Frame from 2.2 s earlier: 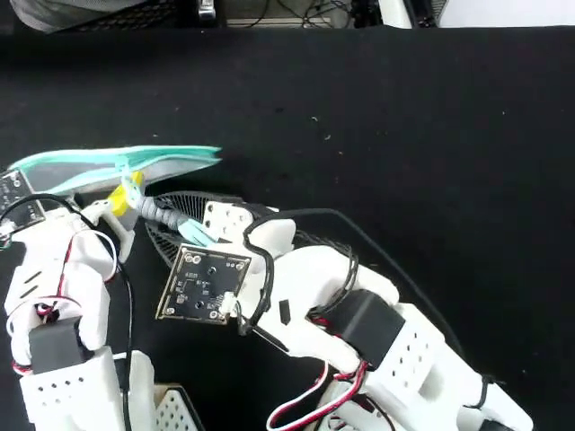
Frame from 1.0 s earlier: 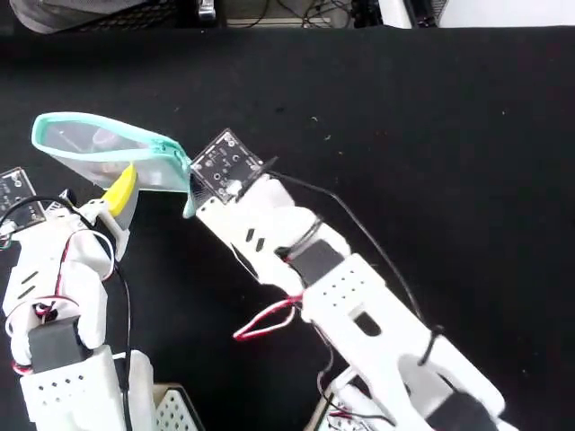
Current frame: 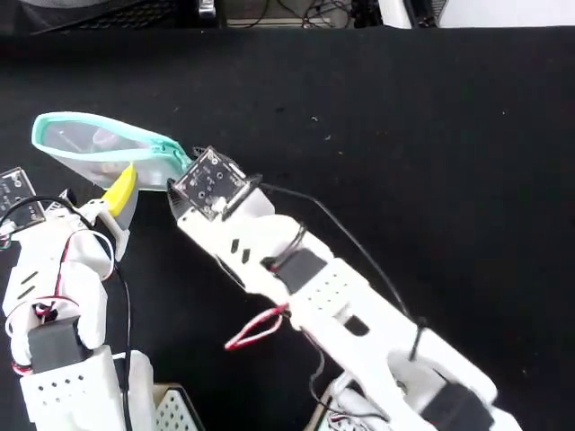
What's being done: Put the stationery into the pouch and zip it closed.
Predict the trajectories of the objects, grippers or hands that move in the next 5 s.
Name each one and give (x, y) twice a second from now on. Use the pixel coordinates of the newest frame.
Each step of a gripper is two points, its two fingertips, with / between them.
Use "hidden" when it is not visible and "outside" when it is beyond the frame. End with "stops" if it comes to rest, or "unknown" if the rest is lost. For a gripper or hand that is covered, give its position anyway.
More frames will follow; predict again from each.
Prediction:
translucent zipper pouch with mint trim: (114, 156) (114, 156) (114, 156) (113, 157) (109, 156) (126, 160) (150, 168) (147, 171) (149, 159) stops
left gripper: (126, 162)/(134, 163) (126, 162)/(134, 163) (126, 162)/(134, 163) (127, 163)/(135, 164) (122, 163)/(130, 164) (94, 180)/(125, 169) (67, 207)/(129, 190) (108, 238)/(171, 266) (95, 215)/(171, 216) (90, 218)/(168, 217) (91, 213)/(169, 212)
right gripper: (168, 181)/(194, 148) (178, 171)/(203, 141) (182, 168)/(205, 149) (181, 167)/(192, 153) (171, 178)/(179, 167) (158, 194)/(165, 184) (147, 211)/(153, 201) (151, 216)/(155, 203) (166, 198)/(172, 179) (170, 205)/(176, 186) (170, 202)/(176, 183)

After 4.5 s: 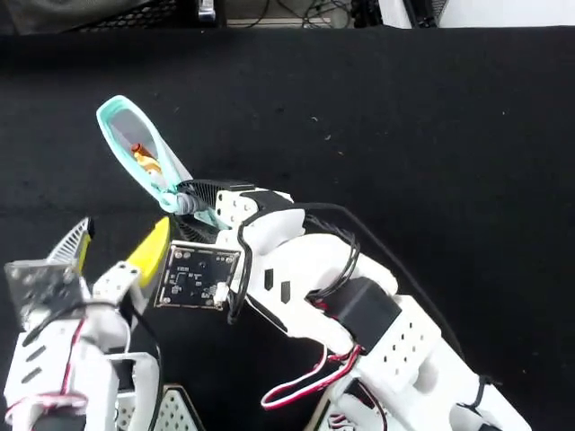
translucent zipper pouch with mint trim: (152, 163) (150, 162) (149, 162) (147, 162) (146, 162) (147, 163) (148, 163) (152, 167) (159, 179) (166, 192) (177, 193)
left gripper: (90, 218)/(168, 217) (91, 213)/(169, 212) (92, 207)/(169, 207) (90, 204)/(167, 203) (78, 209)/(156, 203) (88, 205)/(161, 203) (103, 198)/(171, 203) (117, 197)/(173, 205) (129, 206)/(164, 212) (140, 215)/(156, 218) (155, 218)/(167, 221)
right gripper: (170, 205)/(176, 186) (170, 202)/(176, 183) (170, 200)/(177, 179) (171, 198)/(177, 177) (170, 198)/(175, 176) (169, 196)/(174, 175) (167, 195)/(172, 174) (172, 200)/(179, 177) (186, 217)/(200, 185) (200, 233)/(220, 193) (187, 243)/(208, 203)

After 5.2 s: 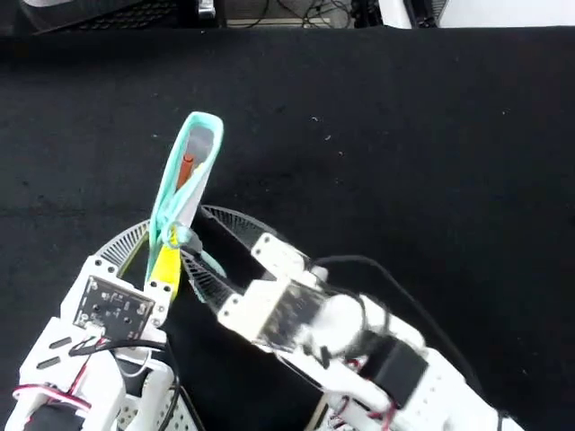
translucent zipper pouch with mint trim: (181, 192) (190, 192) (195, 185) (202, 178) (195, 183) (178, 193) (181, 192) (181, 192) (178, 193) (175, 192) (167, 188)
left gripper: (162, 219)/(173, 223) (168, 224)/(178, 230) (176, 227)/(187, 232) (180, 228)/(190, 233) (176, 229)/(197, 240) (170, 232)/(208, 252) (168, 232)/(213, 248) (168, 232)/(213, 248) (167, 237)/(210, 254) (165, 238)/(206, 257) (161, 226)/(201, 245)
right gripper: (179, 247)/(200, 207) (170, 246)/(190, 208) (190, 222)/(201, 201) (210, 199)/(217, 190) (209, 202)/(216, 194) (197, 215)/(202, 207) (226, 254)/(254, 201) (200, 272)/(226, 229) (203, 258)/(219, 230) (203, 243)/(210, 229) (191, 227)/(198, 214)

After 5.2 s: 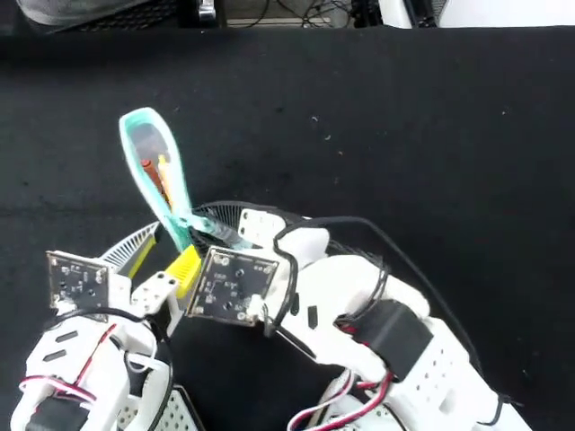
translucent zipper pouch with mint trim: (164, 187) (179, 187) (174, 192) (181, 194) (188, 194) (189, 194) (191, 194) (195, 190) (202, 184) (203, 182) (204, 179)
left gripper: (160, 222)/(199, 241) (147, 219)/(191, 229) (150, 206)/(171, 210) (164, 205)/(176, 207) (174, 207)/(185, 211) (175, 207)/(187, 211) (176, 207)/(188, 211) (178, 208)/(189, 212) stops
right gripper: (186, 221)/(193, 208) (189, 222)/(195, 208) (184, 223)/(189, 210) (182, 221)/(187, 208) (183, 218)/(190, 202) (184, 213)/(192, 196) (186, 207)/(194, 191) (192, 188)/(200, 174) (199, 162)/(208, 150) (220, 134)/(228, 122) (241, 106)/(249, 94)

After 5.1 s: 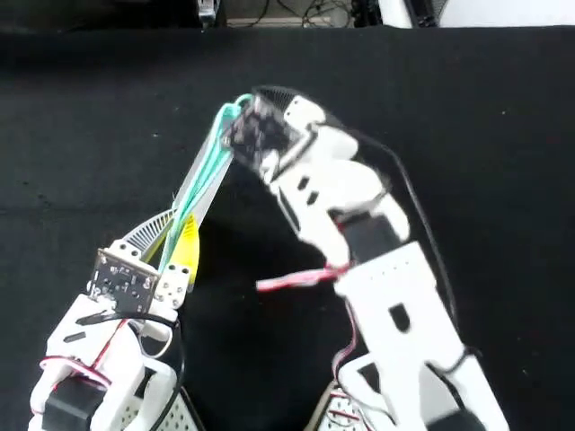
translucent zipper pouch with mint trim: (204, 179) (210, 177) (216, 175) (211, 177) (187, 178) (122, 177) (179, 185) (230, 213) (235, 243) (235, 250) (236, 250)
left gripper: (182, 208)/(193, 214) (185, 207)/(196, 214) (187, 207)/(198, 214) (182, 210)/(193, 215) (162, 209)/(173, 213) (115, 190)/(126, 193) (196, 164)/(207, 168) (254, 171)/(271, 178) (170, 183)/(226, 197) (106, 248)/(140, 255) (117, 272)/(131, 276)
right gripper: (245, 101)/(253, 89) (260, 75)/(268, 66) (271, 76)/(279, 67) (256, 125)/(277, 108) (264, 178)/(292, 158) (341, 241)/(359, 231) (340, 261)/(352, 254) (340, 261)/(352, 254) (340, 261)/(352, 254) (340, 265)/(352, 258) (343, 284)/(354, 280)

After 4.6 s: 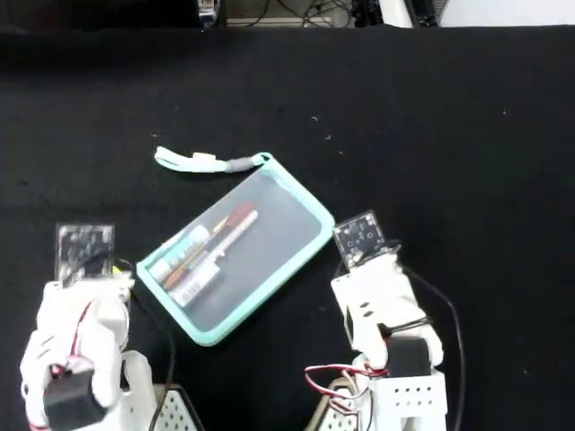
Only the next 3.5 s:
translucent zipper pouch with mint trim: (235, 250) (236, 250) (236, 250) (235, 250) (244, 244) stops
left gripper: (94, 263)/(120, 268) (122, 274)/(134, 277) (126, 278)/(138, 281) (130, 283)/(142, 285) (146, 282)/(158, 284) (153, 281)/(165, 284) (145, 282)/(158, 285) (134, 283)/(146, 286)
right gripper: (341, 266)/(352, 260) (343, 289)/(354, 285) (353, 290)/(364, 287) (363, 291)/(374, 289) stops

